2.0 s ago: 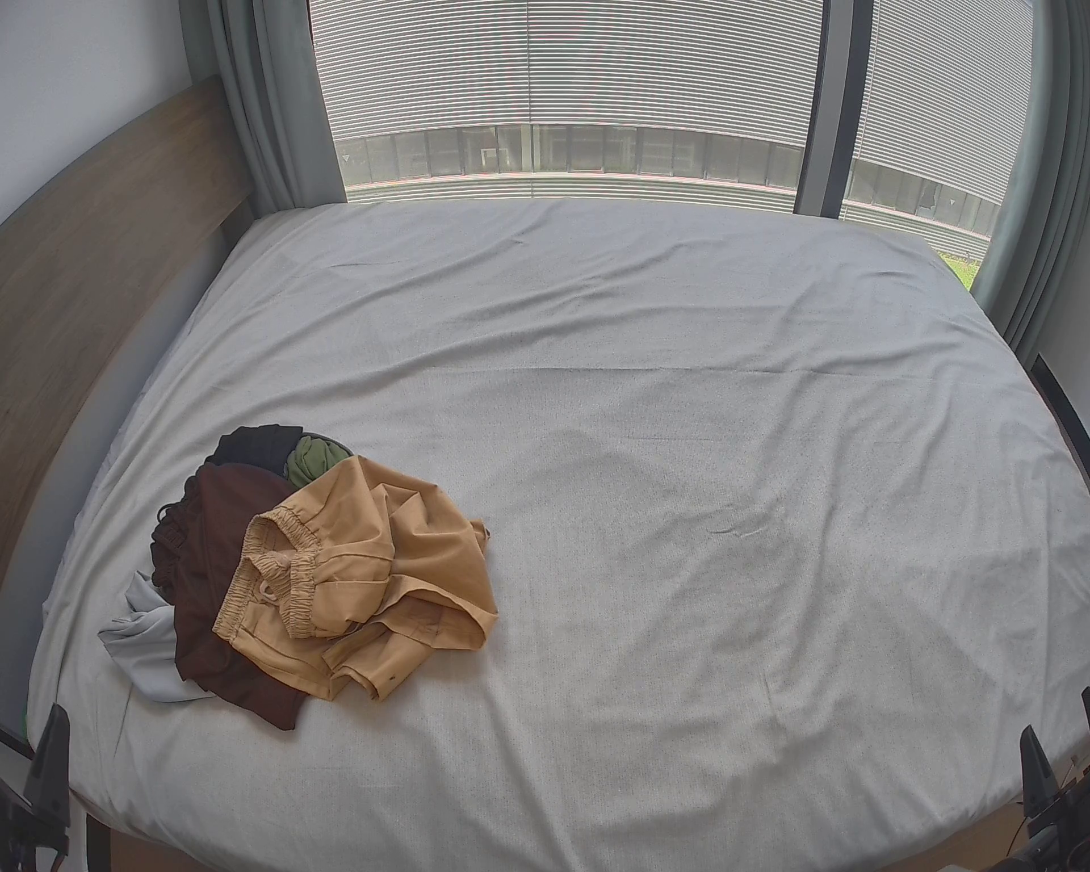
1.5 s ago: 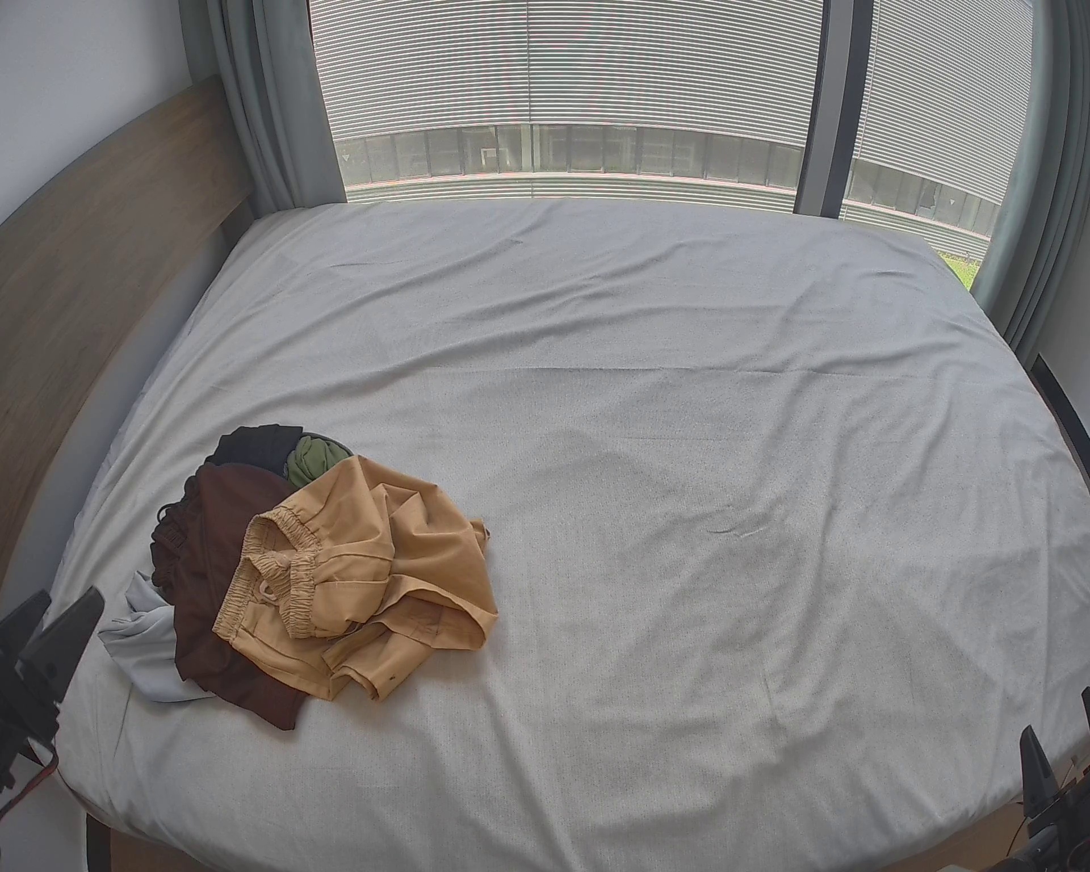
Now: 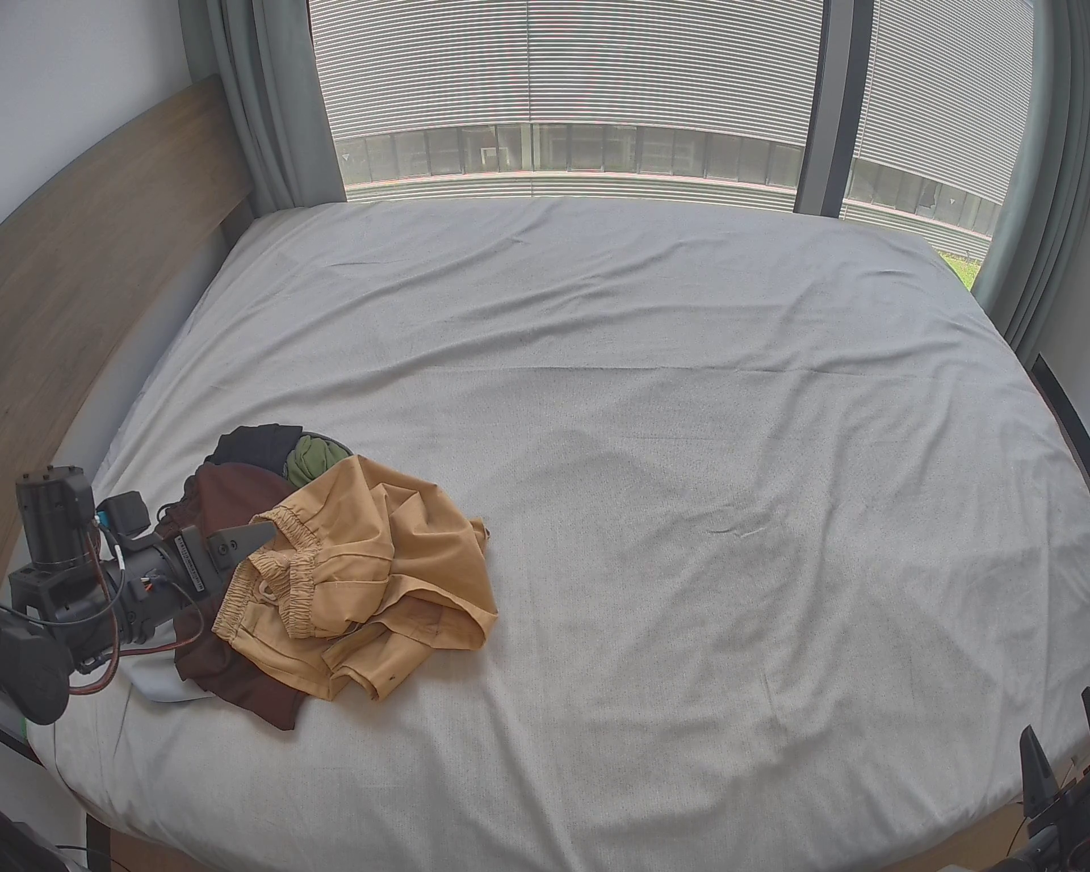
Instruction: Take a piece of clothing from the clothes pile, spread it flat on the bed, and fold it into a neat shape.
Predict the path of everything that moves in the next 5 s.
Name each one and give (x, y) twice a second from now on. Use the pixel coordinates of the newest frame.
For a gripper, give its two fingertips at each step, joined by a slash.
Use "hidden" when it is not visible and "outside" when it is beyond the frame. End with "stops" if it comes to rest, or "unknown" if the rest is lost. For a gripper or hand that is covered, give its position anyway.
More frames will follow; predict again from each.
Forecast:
robot's left gripper: (213, 556)/(269, 527) (243, 571)/(298, 545) (259, 581)/(315, 559) (275, 586)/(330, 565) (298, 579)/(353, 557) (316, 566)/(372, 549) (338, 574)/(393, 556) (348, 566)/(393, 553) (370, 567)/(373, 566) (368, 553)/(371, 552) (361, 515)/(363, 512)

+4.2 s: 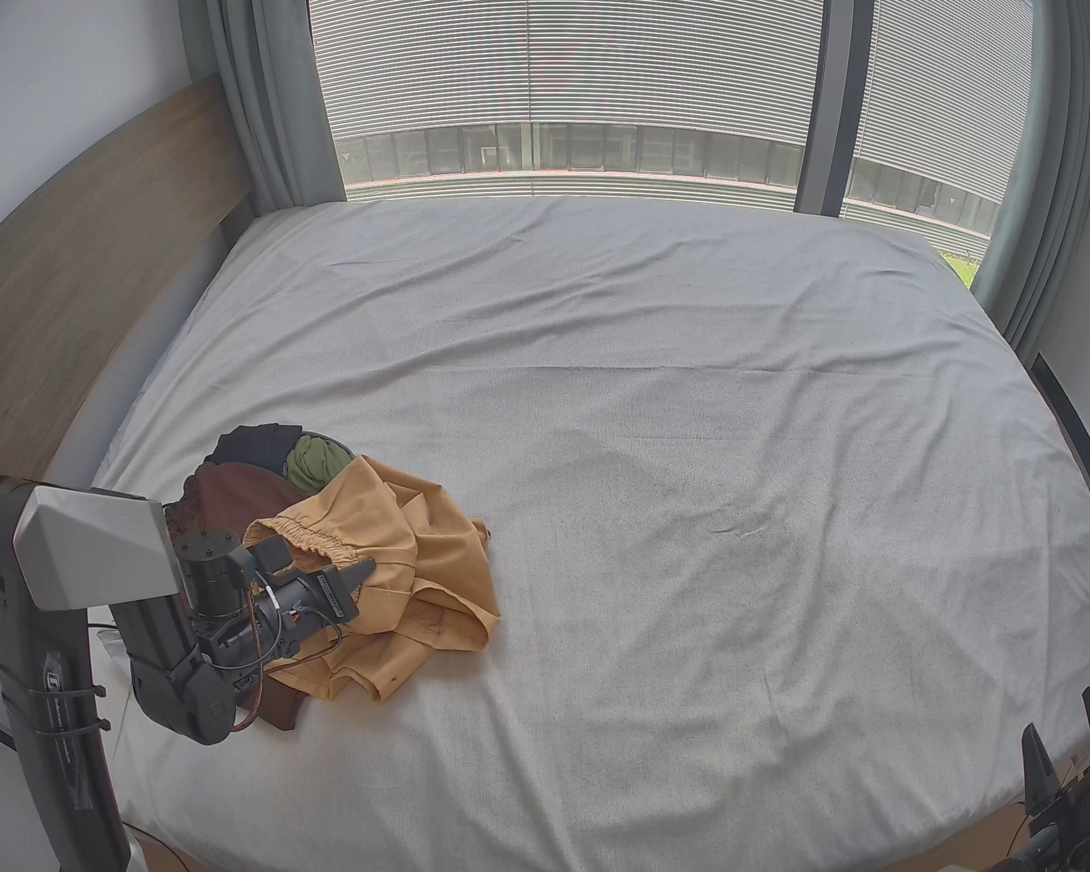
tan drawstring shorts: (361, 579) (364, 579) (370, 577) (375, 572) (384, 554) (399, 550) (426, 535) (487, 511) (539, 508) (572, 520) (638, 516)
robot's left gripper: (369, 563)/(372, 562) (367, 540)/(370, 538) (357, 500)/(358, 497) (336, 436)/(335, 431) (320, 371)/(318, 365) (350, 350)/(348, 344) (371, 324)/(368, 318) (442, 274)/(438, 267) (514, 282)/(511, 274) (588, 281)/(584, 272) (686, 248)/(683, 239)

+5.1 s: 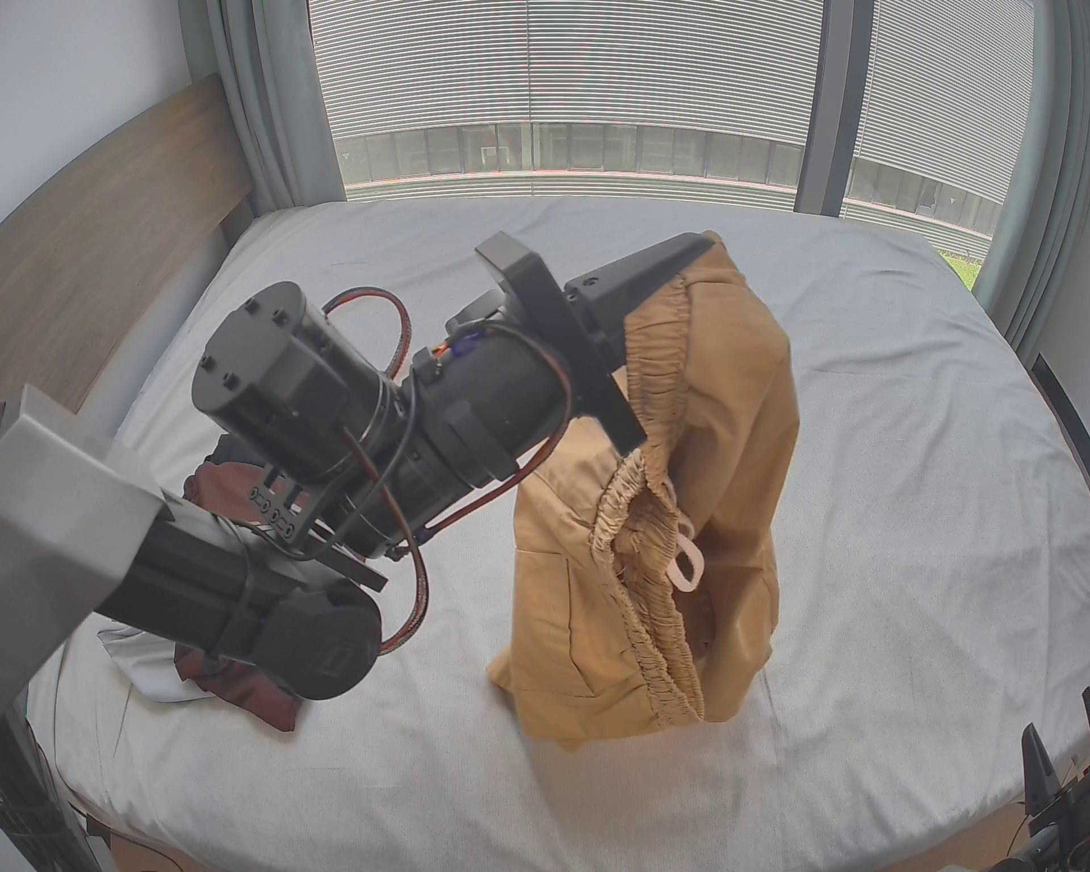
tan drawstring shorts: (652, 514) (724, 514) (678, 529) (633, 543) (591, 551) (551, 556) (528, 572) (518, 587) stops
robot's left gripper: (709, 246)/(705, 237) (802, 235)/(799, 225) (734, 273)/(732, 265) (586, 323)/(586, 318) (508, 356)/(507, 351) (413, 366)/(412, 361) (356, 410)/(356, 406) (340, 457)/(341, 454) (331, 475)/(332, 472) (340, 475)/(341, 473) (344, 469)/(345, 467)
robot's right gripper: (1033, 721)/(1088, 687) (1034, 721)/(1088, 687) (1033, 721)/(1088, 687) (1033, 721)/(1088, 687) (1033, 721)/(1088, 687) (1033, 722)/(1088, 687) (1033, 722)/(1088, 687) (1033, 721)/(1088, 687) (1053, 703)/outside outside (978, 366)/(993, 388)

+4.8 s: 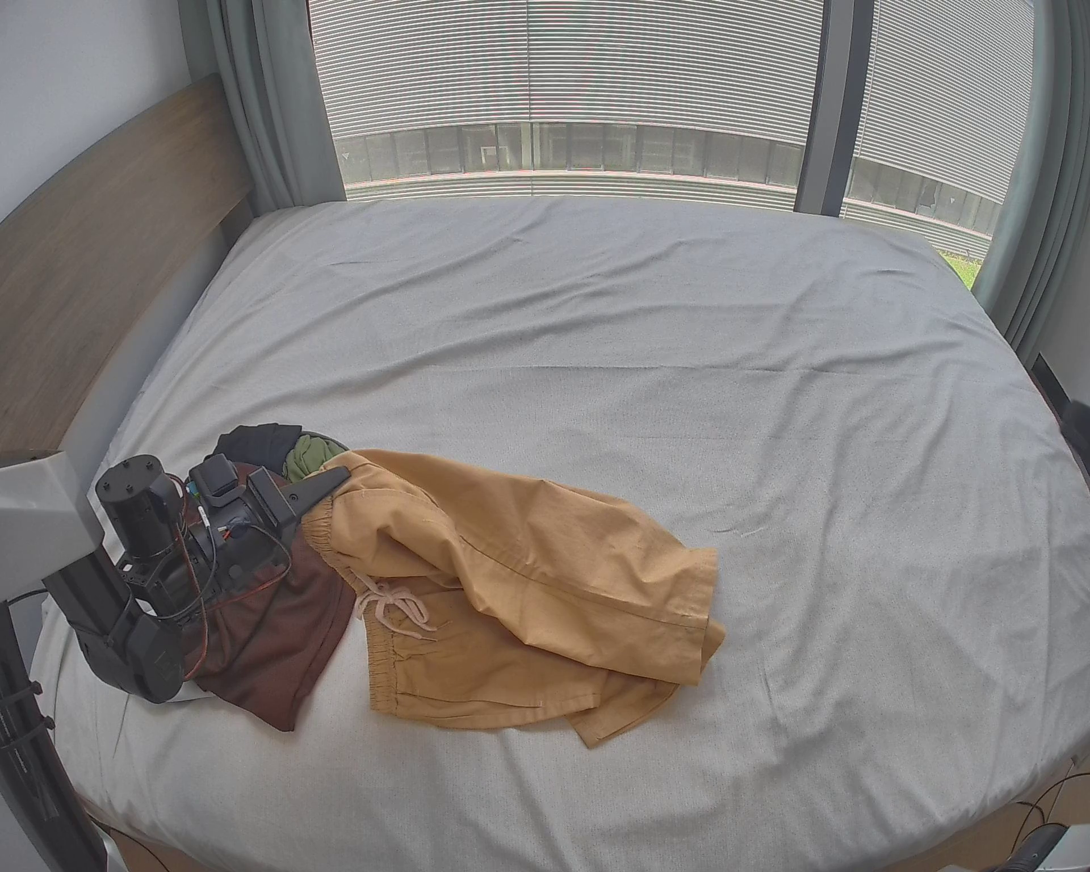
robot's right gripper: (1076, 399)/(1071, 418) (856, 421)/(894, 434) (761, 494)/(808, 503) (715, 543)/(761, 553) (688, 576)/(734, 588) (668, 610)/(714, 623) (642, 612)/(686, 625) (622, 593)/(664, 606) (618, 594)/(659, 607) (633, 613)/(651, 619) (654, 592)/(657, 592)

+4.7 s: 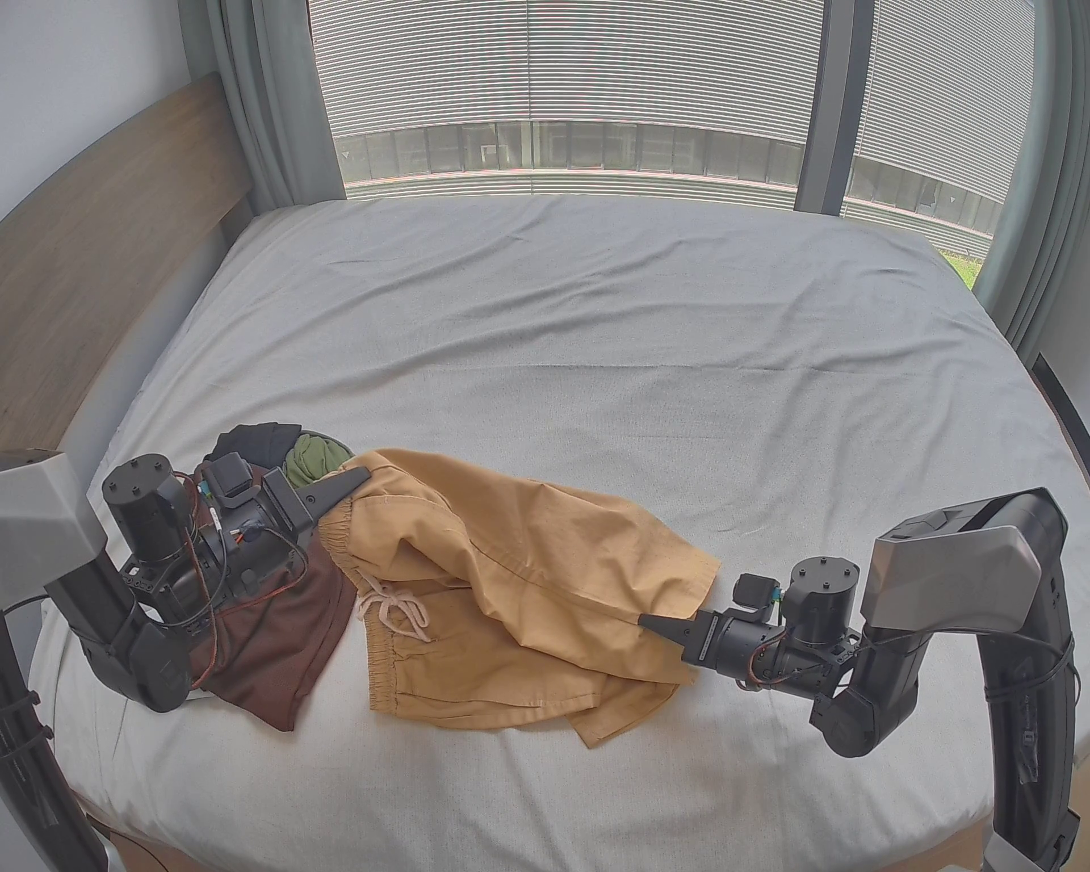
tan drawstring shorts: (514, 591) (521, 581) (529, 571) (535, 563) (540, 557) (545, 553) (550, 550) (552, 545) (551, 535) (550, 525) (550, 517)
robot's left gripper: (364, 474)/(365, 472) (362, 469)/(363, 466) (353, 446)/(354, 444) (343, 433)/(344, 431) (336, 439)/(337, 437) (334, 448)/(336, 446) (330, 447)/(332, 445) (327, 445)/(328, 443) (327, 438)/(328, 436) (324, 418)/(326, 416) (336, 388)/(339, 386)
robot's right gripper: (643, 614)/(645, 615) (670, 563)/(672, 564) (706, 499)/(707, 500) (746, 452)/(747, 454) (761, 436)/(763, 437) (781, 417)/(782, 418) (796, 406)/(797, 407) (808, 399)/(809, 400) (803, 392)/(804, 394) (798, 368)/(799, 370) (775, 350)/(777, 351)

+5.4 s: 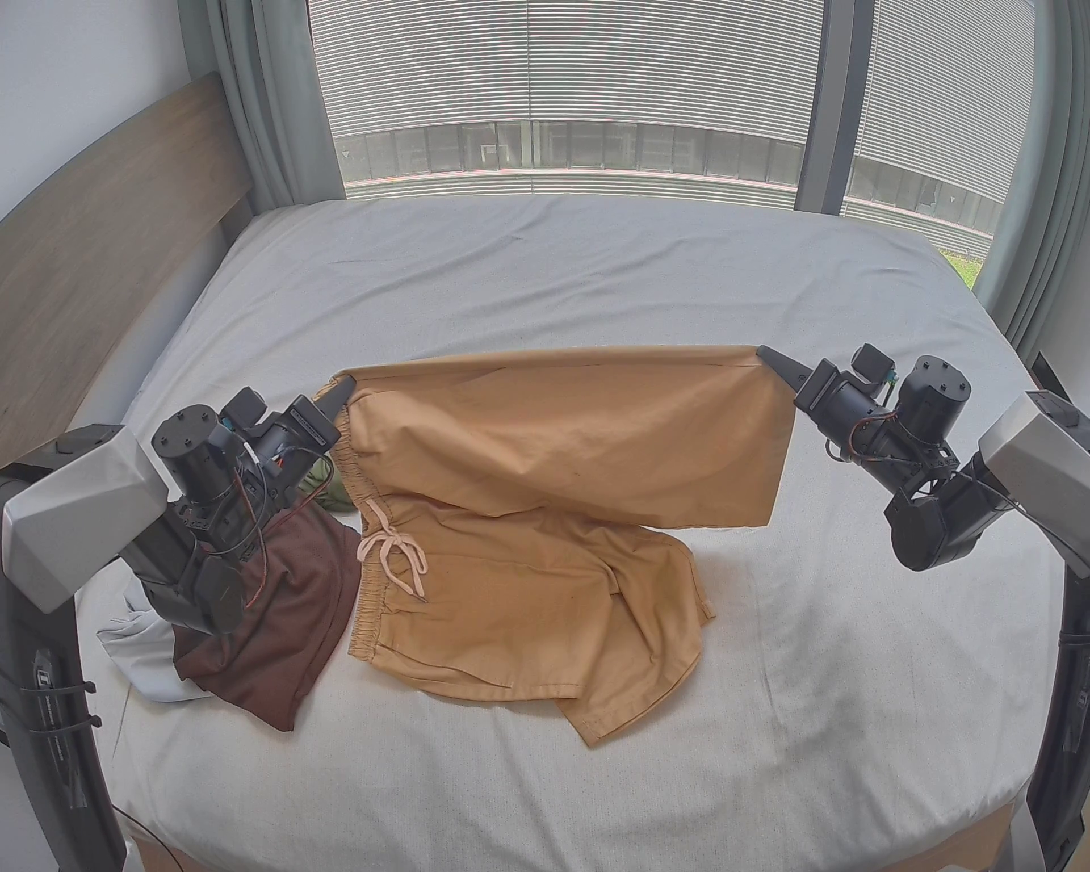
tan drawstring shorts: (548, 514) (547, 514) (543, 513) (543, 518) (540, 534) (538, 545) stops
robot's left gripper: (343, 382)/(345, 380) (355, 382)/(357, 380) (363, 376)/(365, 375) (362, 384)/(373, 375) (355, 401)/(389, 366) (319, 413)/(359, 375) (312, 466)/(351, 435) (321, 488)/(359, 462) stops
robot's right gripper: (766, 348)/(768, 349) (754, 346)/(755, 347) (740, 343)/(741, 344) (735, 344)/(740, 347) (732, 342)/(765, 364) (731, 427)/(767, 449) (740, 489)/(779, 516) (713, 567)/(754, 603) (686, 593)/(728, 631) (667, 602)/(712, 640) (660, 604)/(700, 641)

